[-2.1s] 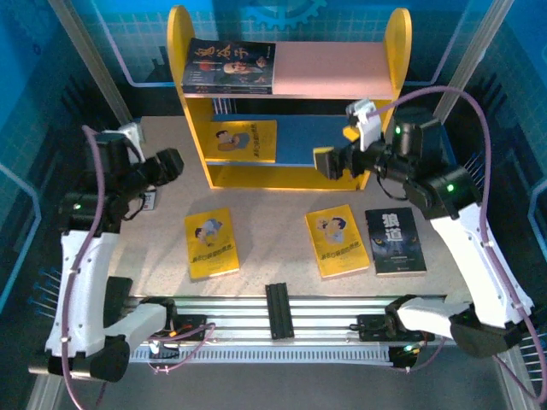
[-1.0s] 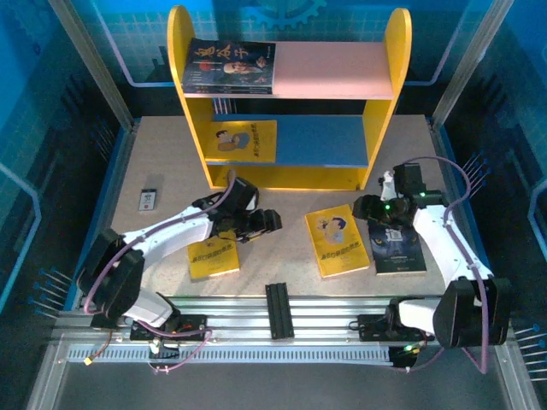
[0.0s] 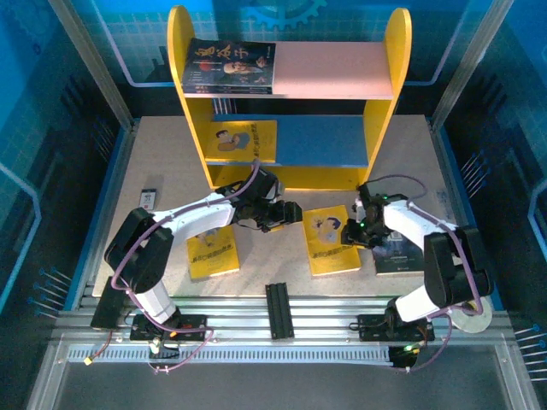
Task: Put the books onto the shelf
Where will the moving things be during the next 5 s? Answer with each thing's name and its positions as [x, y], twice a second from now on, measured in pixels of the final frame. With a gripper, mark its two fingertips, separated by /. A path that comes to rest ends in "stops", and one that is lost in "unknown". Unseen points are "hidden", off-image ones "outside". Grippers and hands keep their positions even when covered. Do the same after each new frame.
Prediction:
black book with wolf cover: [395, 241] [395, 241] [395, 241] [395, 241] [388, 239] [379, 239] [375, 239] [376, 239] [370, 237] [357, 234] [353, 232]
yellow illustrated book: [331, 239] [318, 238] [305, 236] [292, 235] stops
robot's left gripper: [284, 226]/[300, 221] [284, 223]/[301, 218] [286, 224]/[303, 218] [319, 221]/[336, 217] [347, 227]/[363, 223] [343, 234]/[360, 231] [343, 227]/[359, 223] [337, 227]/[353, 222] [338, 231]/[354, 227] [329, 218]/[345, 213] [326, 223]/[342, 219]
robot's right gripper: [345, 243]/[355, 245] [308, 237]/[317, 238] [362, 215]/[380, 222] [396, 223]/[414, 236] [394, 225]/[411, 236] [378, 224]/[394, 235] [368, 224]/[384, 234] [386, 223]/[403, 235] [381, 228]/[396, 238] [361, 231]/[375, 238] [368, 231]/[381, 237]

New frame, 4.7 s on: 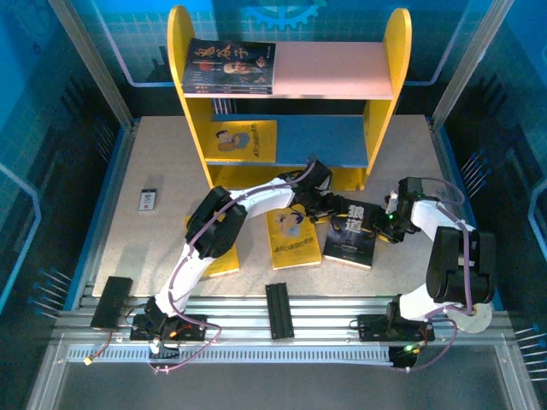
black book with wolf cover: [353, 232] [353, 232] [352, 232] [353, 231] [354, 230] [354, 230] [355, 230] [341, 182] [318, 103] [300, 49] [293, 32]
robot's left gripper: [328, 220]/[344, 215] [326, 223]/[342, 219] [327, 223]/[343, 220] [333, 225]/[350, 222] [337, 225]/[351, 223] [339, 227]/[350, 225] [343, 225]/[346, 225] [343, 208]/[347, 208] [306, 103]/[309, 104] [286, 50]/[290, 50] [286, 37]/[291, 37]
robot's right gripper: [364, 228]/[378, 235] [373, 230]/[384, 235] [370, 229]/[377, 231] [369, 229]/[373, 230] [360, 227]/[371, 231] [358, 224]/[372, 231] [359, 224]/[371, 231] [370, 207]/[382, 214] [363, 162]/[377, 163] [329, 109]/[343, 106] [304, 80]/[315, 81]

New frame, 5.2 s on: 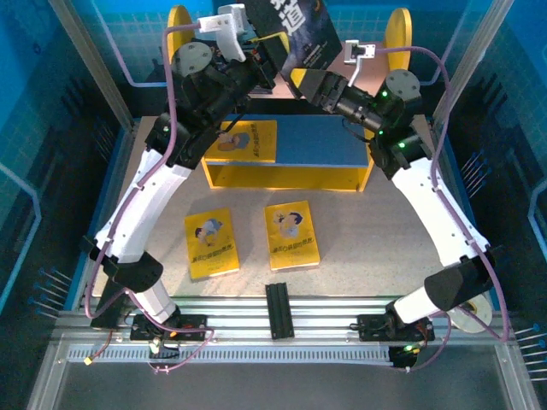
black book with wolf cover: [290, 26] [275, 24] [267, 31] [281, 21] [273, 34] [264, 43] [264, 45] [263, 46] [258, 49] [258, 54] [257, 55]
robot's left gripper: [280, 37]/[284, 36] [257, 29]/[262, 28] [225, 42]/[244, 38] [204, 58]/[223, 51] [222, 64]/[241, 58] [224, 63]/[244, 56] [218, 60]/[237, 53] [209, 61]/[228, 53] [202, 64]/[223, 56] [203, 66]/[224, 58] [204, 68]/[225, 60]
robot's right gripper: [294, 74]/[302, 76] [287, 62]/[289, 62] [288, 70]/[289, 70] [307, 61]/[309, 62] [291, 67]/[292, 68] stops

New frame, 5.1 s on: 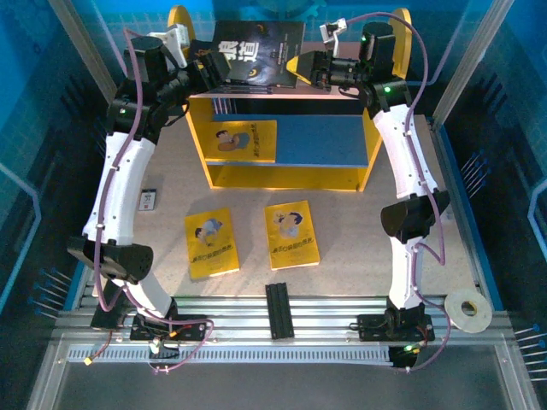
black book with wolf cover: [256, 54] [252, 55] [250, 58] [250, 62] stops
robot's left gripper: [204, 69]/[225, 61] [201, 70]/[222, 62] [199, 71]/[221, 64] [198, 72]/[220, 64] [198, 72]/[220, 65] [196, 75]/[218, 67] [194, 79]/[216, 71] [196, 83]/[217, 75] stops
robot's right gripper: [287, 67]/[289, 70] [286, 68]/[286, 70] [282, 68]/[284, 71] [280, 69]/[285, 73] [282, 73]/[294, 73] [284, 74]/[296, 74] [284, 77]/[296, 77] [287, 78]/[299, 78] [284, 81]/[296, 79] stops

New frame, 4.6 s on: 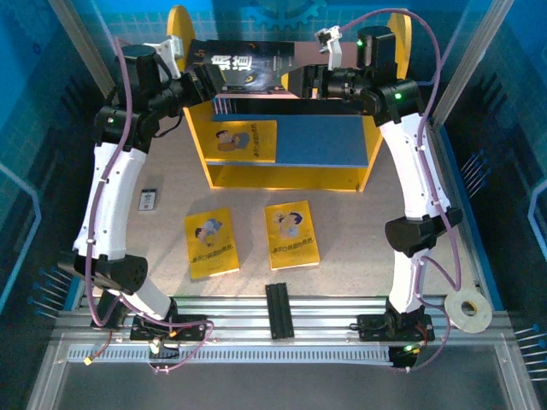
black book with wolf cover: [250, 65] [246, 63] [242, 62] [239, 61] [236, 61] [232, 60] stops
robot's left gripper: [198, 83]/[220, 75] [198, 81]/[219, 73] [194, 77]/[217, 69] [188, 76]/[212, 67] [184, 76]/[208, 67] [170, 73]/[196, 64] [170, 74]/[196, 64] [171, 75]/[197, 66] [172, 78]/[198, 69] [168, 86]/[194, 77] [159, 86]/[187, 77]
robot's right gripper: [283, 81]/[295, 80] [280, 79]/[292, 78] [277, 78]/[289, 77] [273, 78]/[285, 77] [271, 79]/[282, 78] [269, 76]/[280, 75] [265, 75]/[274, 75] [264, 75]/[273, 75] [265, 79]/[276, 76] [268, 88]/[280, 80] [270, 89]/[282, 78]

